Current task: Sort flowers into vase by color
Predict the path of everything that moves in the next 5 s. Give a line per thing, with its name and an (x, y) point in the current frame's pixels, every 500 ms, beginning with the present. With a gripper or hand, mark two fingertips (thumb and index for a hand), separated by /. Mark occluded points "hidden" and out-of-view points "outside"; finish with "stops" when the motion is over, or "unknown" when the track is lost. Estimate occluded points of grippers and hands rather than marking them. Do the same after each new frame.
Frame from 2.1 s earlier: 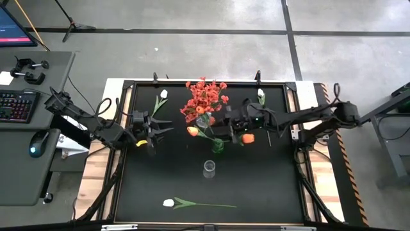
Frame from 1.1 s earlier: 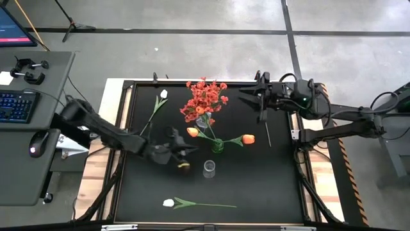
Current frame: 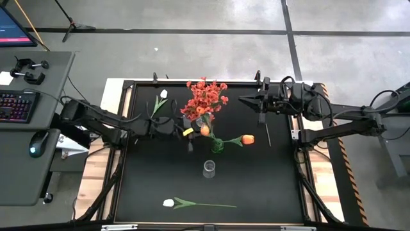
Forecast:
white tulip: (152, 115) (152, 115) (152, 115) (152, 115) (152, 115) (151, 110) (151, 90) (167, 105) (187, 129) (198, 139) (206, 146)
left gripper: (205, 121)/(207, 127) (179, 111)/(179, 117) (162, 105)/(162, 110) (161, 105)/(162, 108) (160, 105)/(161, 107) (158, 101)/(159, 102) (154, 87)/(154, 89) (169, 105)/(169, 107) (189, 132)/(190, 134) (200, 142)/(201, 144) (209, 146)/(209, 149)

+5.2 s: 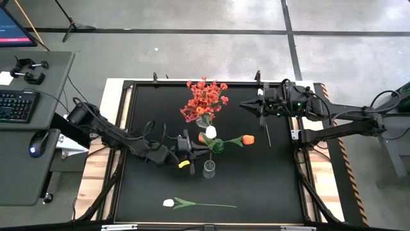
white tulip: (197, 204) (197, 204) (197, 204) (197, 204) (197, 204) (197, 204) (197, 204) (197, 204) (201, 204) (232, 204) (207, 191)
left gripper: (212, 148)/(212, 151) (196, 149)/(197, 154) (181, 149)/(181, 158) (170, 139)/(170, 150) (169, 135)/(170, 146) (170, 132)/(171, 143) (172, 132)/(174, 142) (173, 132)/(175, 142) (165, 122)/(167, 133) (151, 109)/(152, 119) (154, 115)/(154, 126)
right gripper: (239, 103)/(239, 105) (240, 106)/(240, 108) (242, 109)/(242, 112) (230, 169)/(231, 175) (215, 193)/(216, 203) (205, 197)/(206, 207) (198, 198)/(199, 209) (195, 203)/(195, 206) (199, 203)/(199, 205) (229, 203)/(229, 205) (208, 191)/(209, 193)

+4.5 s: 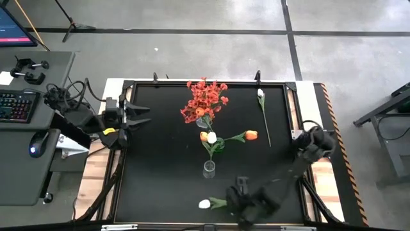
white tulip: (232, 204) (207, 191) (204, 174) (202, 158) (202, 150) (202, 152) stops
left gripper: (151, 109)/(152, 119) (154, 115)/(154, 126) (155, 115)/(155, 126) (155, 115)/(156, 126) (156, 115)/(156, 126) (155, 114)/(156, 125) (152, 112)/(152, 123) (150, 108)/(151, 119) (150, 105)/(151, 115) (149, 102)/(152, 112) (149, 100)/(151, 109)
right gripper: (229, 203)/(229, 205) (208, 191)/(209, 193) (204, 172)/(205, 175) (201, 154)/(201, 157) (201, 146)/(201, 149) (210, 151)/(209, 160) (232, 176)/(230, 189) (246, 173)/(247, 183) (251, 144)/(255, 151) (256, 116)/(263, 118) (260, 107)/(265, 107)

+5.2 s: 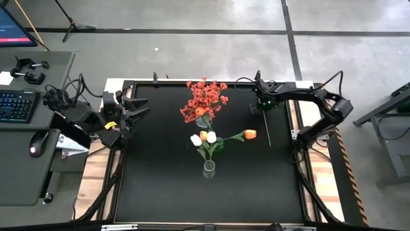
white tulip: (264, 116) (272, 112) (284, 73) (252, 124) (231, 139) (213, 146) (213, 149) (215, 151) (214, 152) (210, 153) (205, 157)
left gripper: (149, 99)/(151, 108) (145, 96)/(147, 105) (144, 96)/(147, 106) (155, 105)/(156, 115) (159, 109)/(160, 118) (162, 111)/(163, 120) (161, 109)/(162, 118) (161, 109)/(161, 118) (161, 109)/(161, 118) (159, 107)/(160, 117) (154, 103)/(155, 113)
right gripper: (261, 108)/(264, 108) (268, 105)/(270, 105) (283, 69)/(282, 72) (255, 122)/(254, 125) (232, 137)/(231, 139) (211, 141)/(210, 144) (212, 144)/(210, 147) (217, 147)/(214, 151) (217, 149)/(214, 153) (217, 149)/(214, 155) (225, 147)/(220, 162)

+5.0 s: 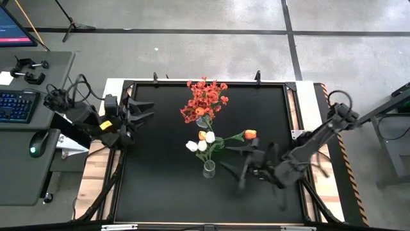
left gripper: (154, 103)/(155, 113) (160, 126)/(160, 132) stops
right gripper: (225, 147)/(220, 162) (247, 150)/(246, 158) (252, 139)/(252, 141) (259, 148)/(259, 150) (259, 145)/(259, 147) (259, 142)/(259, 144) (259, 139)/(259, 141) stops

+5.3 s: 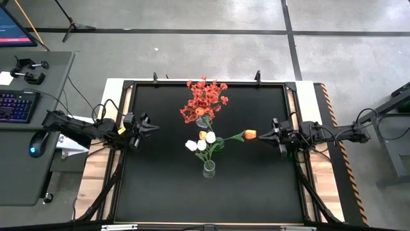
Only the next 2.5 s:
human hand: outside outside (6, 171)/(21, 160) (23, 145)/(37, 134) (26, 145)/(36, 132) (26, 146)/(35, 134)

